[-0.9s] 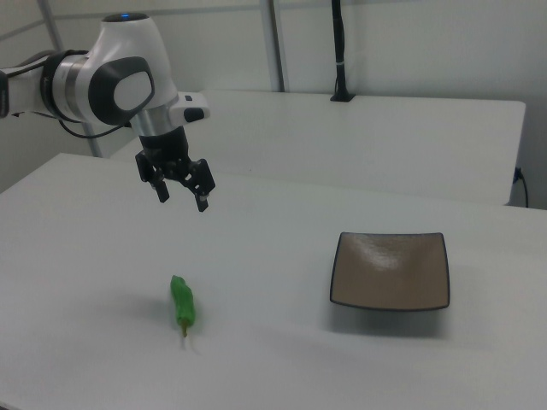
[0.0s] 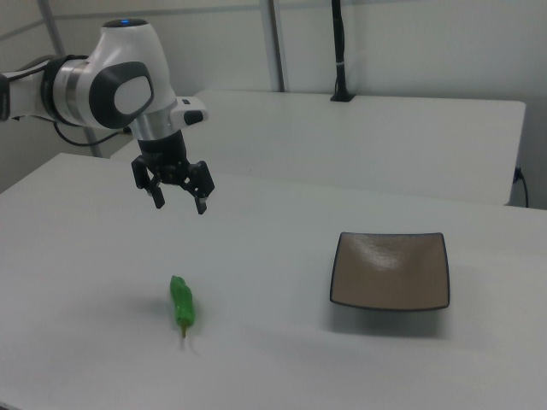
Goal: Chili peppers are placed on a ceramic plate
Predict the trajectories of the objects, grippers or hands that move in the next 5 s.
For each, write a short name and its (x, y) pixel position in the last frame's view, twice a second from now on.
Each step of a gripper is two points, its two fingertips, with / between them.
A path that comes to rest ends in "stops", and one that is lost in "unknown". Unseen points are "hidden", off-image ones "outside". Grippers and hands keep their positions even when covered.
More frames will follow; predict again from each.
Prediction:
green chili pepper: (183, 303) (183, 303) (183, 303) (179, 306) (182, 296) (192, 270) (227, 257) (282, 254) (337, 251) (369, 254) (384, 261)
gripper: (203, 212)/(164, 207) (199, 242)/(154, 245) (196, 279)/(151, 284) (199, 297)/(158, 303) (187, 306)/(171, 309) (191, 291)/(174, 294) (242, 236)/(225, 238) (303, 209)/(287, 208) (349, 216)/(332, 212) (366, 218)/(329, 208) (335, 222)/(298, 206)

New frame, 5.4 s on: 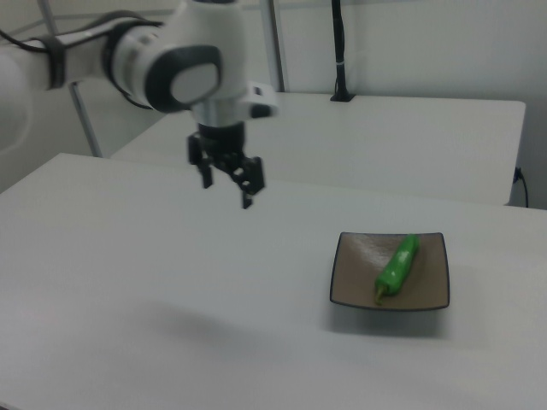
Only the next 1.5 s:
gripper: (249, 206)/(213, 188) (208, 199)/(173, 190) (206, 202)/(172, 194) unknown

